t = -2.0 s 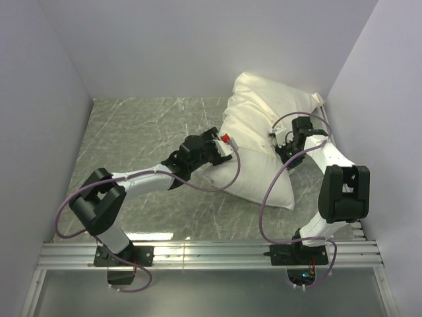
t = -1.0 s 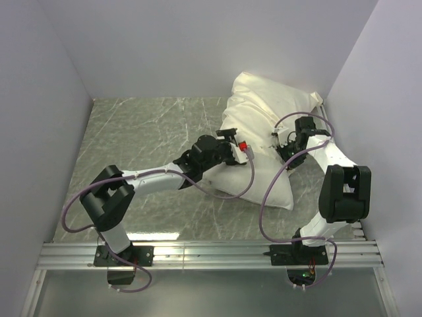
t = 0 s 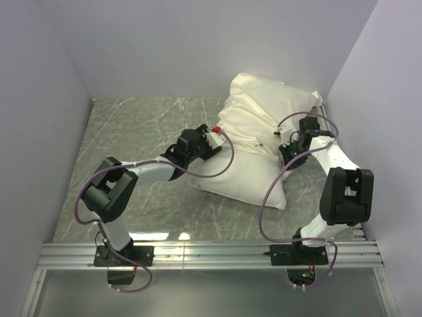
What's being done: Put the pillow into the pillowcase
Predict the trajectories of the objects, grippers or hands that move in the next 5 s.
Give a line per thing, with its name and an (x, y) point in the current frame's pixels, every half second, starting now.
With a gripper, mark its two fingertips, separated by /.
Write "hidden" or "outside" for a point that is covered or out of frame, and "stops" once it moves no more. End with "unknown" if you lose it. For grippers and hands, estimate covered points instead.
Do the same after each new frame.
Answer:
white pillow: (254, 149) (252, 149) (239, 101) (235, 107) (229, 107) (226, 108) (225, 106) (235, 70) (228, 130) (223, 160) (226, 160)
cream pillowcase: (266, 117) (265, 118) (240, 120) (234, 149) (229, 130) (228, 127) (222, 131) (232, 107) (237, 125) (238, 137) (240, 139)
robot's left gripper: (205, 132)/(214, 145) (210, 147)/(210, 147) (185, 79)/(185, 79) (183, 63)/(183, 63) (167, 57)/(167, 57) (172, 74)/(172, 74) (165, 102)/(165, 102) (169, 50)/(169, 50) (176, 128)/(176, 128) (163, 144)/(170, 145) (157, 147)/(168, 167)
robot's right gripper: (286, 169)/(286, 169) (276, 169)/(276, 169) (297, 111)/(297, 111) (297, 89)/(297, 89) (314, 73)/(314, 73) (302, 83)/(302, 83) (290, 118)/(290, 118) (307, 71)/(307, 71) (266, 160)/(266, 160) (241, 197)/(250, 187) (243, 191)/(251, 179)

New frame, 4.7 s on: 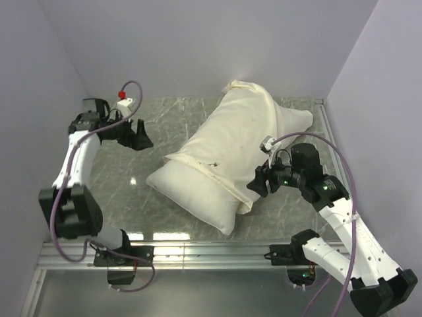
white pillow: (223, 160) (228, 160) (240, 162) (275, 169) (271, 169) (271, 167) (280, 155) (284, 141) (261, 142) (231, 143) (224, 147)
cream pillowcase: (237, 140) (242, 138) (254, 142) (289, 163) (286, 164) (284, 163) (290, 153) (297, 138) (277, 130) (240, 124) (234, 126)
robot's left gripper: (140, 137)/(154, 145) (176, 176)/(181, 201) (210, 182)/(210, 182) (214, 164)/(224, 175) (203, 175)/(209, 203) (228, 200)/(219, 215) (244, 165)/(244, 165) (234, 147)/(234, 147) (231, 157)/(231, 157) (178, 156)/(185, 153) (164, 177)/(175, 173)
robot's right gripper: (247, 185)/(255, 175) (236, 199)/(242, 187) (229, 199)/(229, 199) (235, 202)/(236, 199) (251, 184)/(260, 170) (266, 165)/(281, 154) (285, 178)/(300, 161) (285, 189)/(302, 172) (262, 119)/(276, 107) (229, 126)/(242, 110) (228, 169)/(238, 152)

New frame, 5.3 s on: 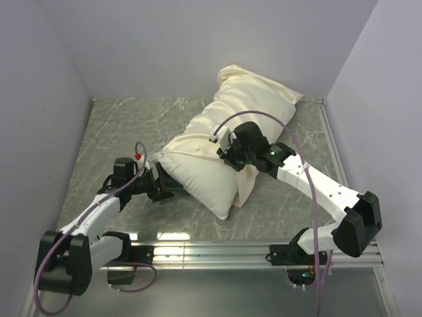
white pillow: (223, 147) (243, 135) (254, 141) (258, 145) (262, 151) (260, 154) (259, 151) (259, 143) (250, 110) (237, 139) (232, 149)
cream pillowcase: (235, 126) (246, 129) (258, 138) (260, 143) (262, 149) (261, 152) (259, 149) (259, 142) (248, 110) (233, 139) (229, 148)
robot's left gripper: (174, 195)/(182, 187) (208, 168)/(209, 165) (207, 162)/(208, 157) (212, 158)/(216, 151) (158, 166)/(165, 157) (169, 164)/(176, 157) (179, 143)/(185, 133) (193, 132)/(193, 131) (192, 84)/(192, 84) (179, 179)/(180, 192) (140, 163)/(147, 160)
robot's right gripper: (225, 162)/(226, 160) (196, 178)/(196, 178) (189, 168)/(189, 168) (176, 169)/(176, 169) (195, 180)/(198, 172) (217, 151)/(224, 142) (232, 169)/(238, 159) (252, 154)/(262, 147) (246, 126)/(258, 118) (256, 150)/(269, 135) (195, 151)/(203, 138)

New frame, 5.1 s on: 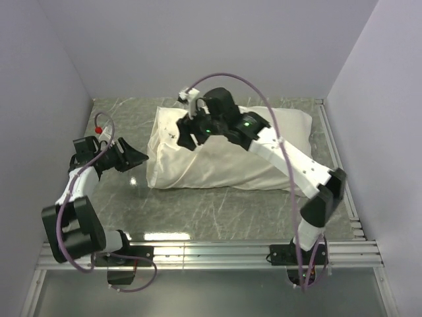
white pillow: (232, 149) (240, 147) (251, 145) (258, 144) (258, 144) (258, 145) (261, 145) (261, 145) (262, 144) (262, 143) (261, 141)
cream pillowcase: (229, 149) (237, 147) (248, 145) (256, 144) (256, 144) (255, 145) (256, 145) (255, 145) (256, 144) (258, 143) (253, 141)
robot's left gripper: (142, 162)/(148, 157) (169, 163)/(173, 158) (179, 160)/(181, 156) (187, 160)/(189, 157) (187, 161)/(189, 157) (190, 158)/(190, 157) (199, 157)/(200, 155) (171, 152)/(176, 148) (185, 148)/(190, 143) (191, 135)/(192, 134) (155, 116)/(155, 116)
robot's right gripper: (177, 144)/(187, 133) (163, 160)/(174, 152) (164, 161)/(164, 161) (178, 149)/(192, 138) (184, 143)/(197, 133) (185, 140)/(185, 140) (175, 142)/(175, 142) (196, 141)/(196, 141) (191, 141)/(191, 141) (191, 144)/(191, 144) (196, 151)/(196, 151)

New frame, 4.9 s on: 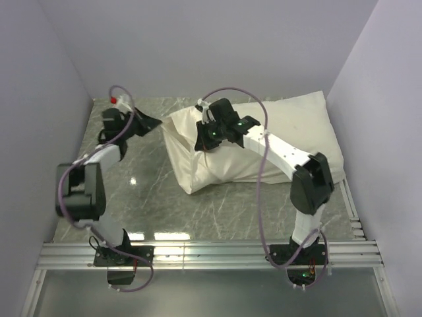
white pillow: (262, 141) (255, 137) (252, 138) (251, 138) (253, 137) stops
cream pillowcase: (255, 141) (245, 137) (244, 139) (243, 139) (245, 139) (247, 139) stops
robot's left gripper: (161, 122)/(161, 122) (167, 127)/(167, 127) (164, 142)/(164, 142) (153, 147)/(153, 147) (147, 151)/(153, 154) (166, 152)/(169, 168) (166, 153)/(170, 170) (161, 150)/(164, 168) (182, 158)/(183, 174) (184, 165)/(184, 167) (183, 176)/(183, 176)
robot's right gripper: (196, 149)/(196, 149) (189, 137)/(189, 137) (188, 177)/(197, 158) (177, 167)/(191, 153) (192, 159)/(192, 159) (192, 160)/(192, 160) (193, 161)/(193, 161) (193, 161)/(193, 161) (193, 160)/(193, 160) (194, 157)/(194, 157) (193, 150)/(193, 150)

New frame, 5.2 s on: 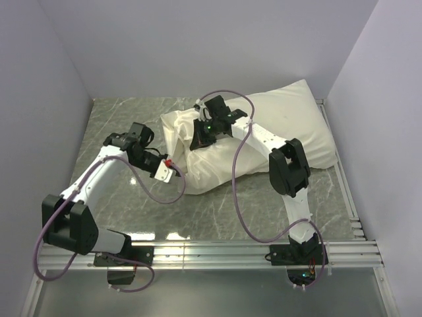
white pillow: (256, 135) (256, 139) (255, 140) (254, 141) (253, 142) (253, 142) (237, 145) (227, 148) (227, 149) (227, 144) (228, 139)
cream pillowcase: (249, 136) (250, 139) (250, 140) (248, 142) (247, 143) (247, 143) (233, 145) (224, 148) (224, 149) (224, 144) (225, 139)
robot's left gripper: (182, 176)/(182, 176) (186, 165)/(186, 165) (189, 157)/(189, 157) (192, 153)/(194, 165) (148, 140)/(158, 148) (170, 148)/(173, 149) (141, 121)/(146, 120) (119, 140)/(134, 149) (150, 181)/(157, 204) (160, 180)/(162, 185) (151, 139)/(151, 139)
robot's right gripper: (192, 149)/(192, 149) (196, 162)/(196, 162) (193, 160)/(193, 160) (185, 153)/(185, 153) (184, 151)/(184, 151) (182, 148)/(182, 148) (167, 139)/(167, 139) (192, 133)/(206, 127) (262, 198)/(275, 180) (272, 193)/(275, 187) (287, 147)/(287, 147)

